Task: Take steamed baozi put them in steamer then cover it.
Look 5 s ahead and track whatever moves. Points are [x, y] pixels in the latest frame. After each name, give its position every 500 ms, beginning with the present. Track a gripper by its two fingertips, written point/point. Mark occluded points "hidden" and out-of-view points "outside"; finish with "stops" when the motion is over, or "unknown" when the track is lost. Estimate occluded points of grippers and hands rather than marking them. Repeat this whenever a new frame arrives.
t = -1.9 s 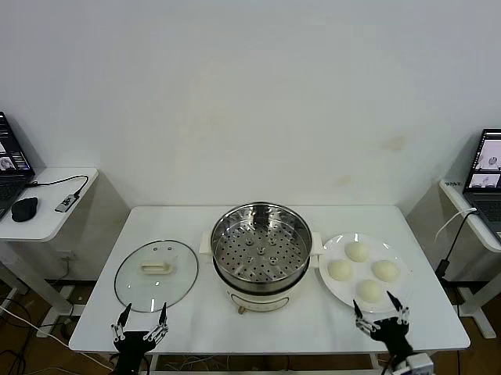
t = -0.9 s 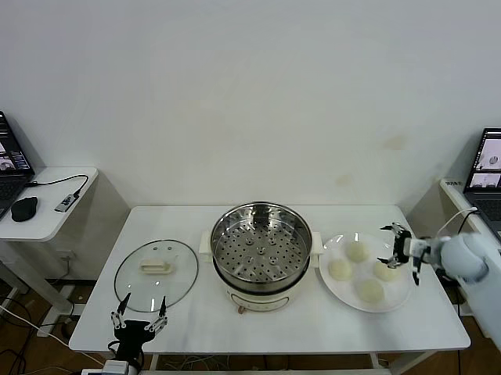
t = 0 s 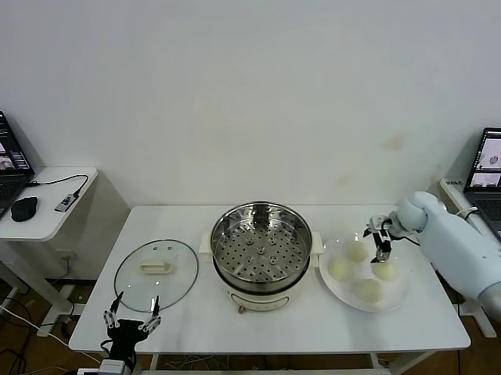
white steamed bun: [357, 252] [357, 252] [357, 252] [349, 232] [338, 203] [302, 201] [266, 218] [259, 225] stops
robot's left gripper: [124, 291]/[159, 296] [123, 291]/[158, 295] [123, 291]/[158, 296] [123, 291]/[158, 295] [123, 290]/[158, 295] [118, 290]/[154, 293] [116, 289]/[153, 292] [115, 288]/[152, 291] stops
robot's right gripper: [365, 238]/[371, 262] [360, 239]/[366, 263] [358, 244]/[363, 261] [361, 232]/[365, 248] [342, 188]/[347, 206] [281, 191]/[292, 208] [258, 215]/[274, 228] [250, 221]/[268, 230] [247, 216]/[272, 227] [273, 194]/[292, 217] [336, 206]/[347, 235]

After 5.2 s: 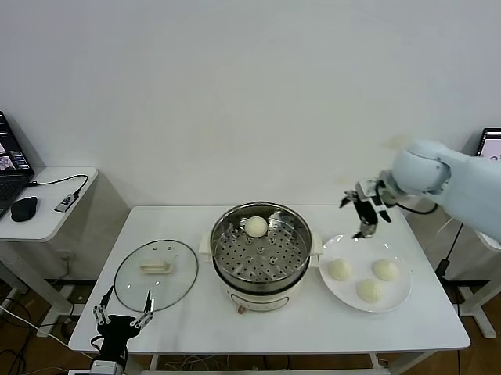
white steamed bun: [340, 270] [340, 270] [340, 270] [340, 270] [341, 266] [340, 249] [324, 214] [282, 213] [250, 230] [238, 246] [238, 248]
robot's left gripper: [114, 285]/[151, 290] [110, 288]/[147, 292] [109, 289]/[146, 293] [110, 289]/[146, 293] [109, 289]/[146, 293] [111, 286]/[148, 290] [112, 282]/[149, 287] [107, 281]/[145, 285] stops
robot's right gripper: [349, 216]/[359, 245] [358, 239]/[368, 267] [342, 250]/[351, 276] [338, 258]/[346, 282] [338, 260]/[345, 278] [348, 239]/[353, 257] [325, 198]/[330, 219] [273, 205]/[275, 226] [243, 227]/[243, 247] [239, 236]/[239, 259] [250, 222]/[253, 250]

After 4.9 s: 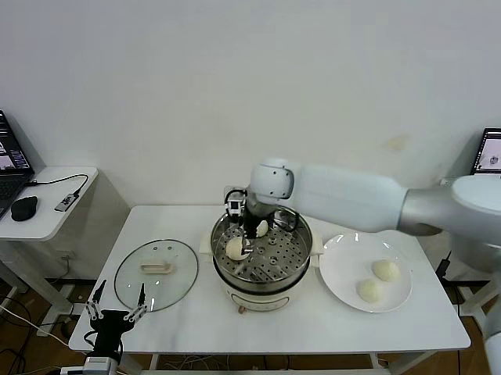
white steamed bun: [369, 291] [369, 291] [369, 291] [369, 291] [369, 291] [369, 291] [369, 288] [346, 246] [322, 204] [285, 232] [265, 253]
robot's right gripper: [246, 224]/[248, 252] [296, 216]/[305, 245] [355, 236]/[366, 266] [373, 263]/[384, 292] [375, 275]/[385, 304] [370, 280]/[377, 303] [370, 280]/[375, 298] [363, 237]/[368, 255] [317, 197]/[324, 216] [273, 229]/[287, 246] [254, 249]/[274, 258]

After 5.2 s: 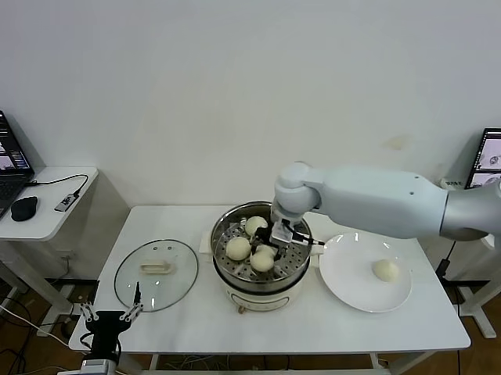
white steamed bun: [385, 270] [385, 270] [385, 270] [385, 270] [385, 270] [385, 270] [385, 270] [386, 268] [380, 251] [353, 228] [308, 226]
robot's left gripper: [99, 280]/[139, 281] [102, 280]/[141, 281] [102, 277]/[141, 279] [106, 275]/[145, 278] [109, 275]/[147, 278] [109, 277]/[147, 280] [109, 277]/[146, 281] [108, 277]/[146, 281] [108, 276]/[146, 280] [112, 276]/[150, 279] [108, 277]/[146, 280]
robot's right gripper: [255, 256]/[275, 263] [257, 261]/[280, 267] [263, 228]/[290, 244] [315, 209]/[329, 237] [368, 231]/[377, 260] [388, 251]/[394, 278] [387, 256]/[391, 282] [388, 261]/[390, 281] [389, 247]/[391, 266] [352, 207]/[354, 227] [300, 206]/[299, 227]

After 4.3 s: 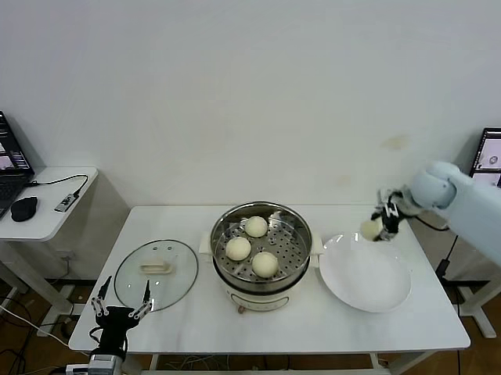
white steamed bun: [371, 229] [326, 227] [281, 224] [282, 231] [282, 238] stops
robot's left gripper: [111, 276]/[149, 280] [110, 275]/[147, 279] [106, 278]/[144, 281] [105, 277]/[144, 280] [105, 277]/[143, 280] [105, 276]/[143, 278] [109, 274]/[147, 277] [115, 273]/[152, 277] [119, 268]/[145, 284] [137, 257]/[148, 275] [147, 248]/[154, 266]
robot's right gripper: [372, 221]/[374, 240] [318, 202]/[318, 223] [287, 217]/[286, 237] [286, 227]/[284, 247] [287, 223]/[286, 249] [285, 206]/[280, 235] [288, 187]/[272, 215] [337, 181]/[307, 198] [427, 231]/[389, 233] [487, 279]/[443, 271] [499, 297]/[454, 286]

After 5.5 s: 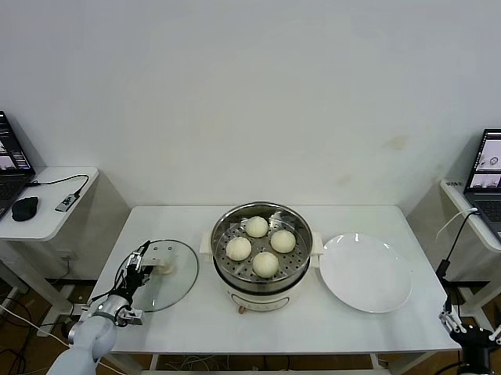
glass lid with cream handle: [157, 276] [157, 275] [151, 272] [146, 259] [161, 242] [204, 240] [236, 237] [256, 238] [262, 242] stops
robot's left gripper: [149, 240]/[155, 258] [153, 238]/[157, 252] [152, 244]/[153, 247] [131, 231]/[132, 232] [143, 206]/[145, 208] [196, 205]/[197, 207] [233, 201]/[234, 203] [254, 202]/[255, 204] [264, 206]/[264, 208] stops
robot's right gripper: [497, 303]/[452, 292] [490, 306]/[446, 295] [481, 303]/[438, 294] [462, 296]/[420, 292] [443, 293]/[404, 291] [424, 289]/[387, 289] [415, 288]/[380, 290] [413, 289]/[378, 291] [411, 289]/[376, 291] stops

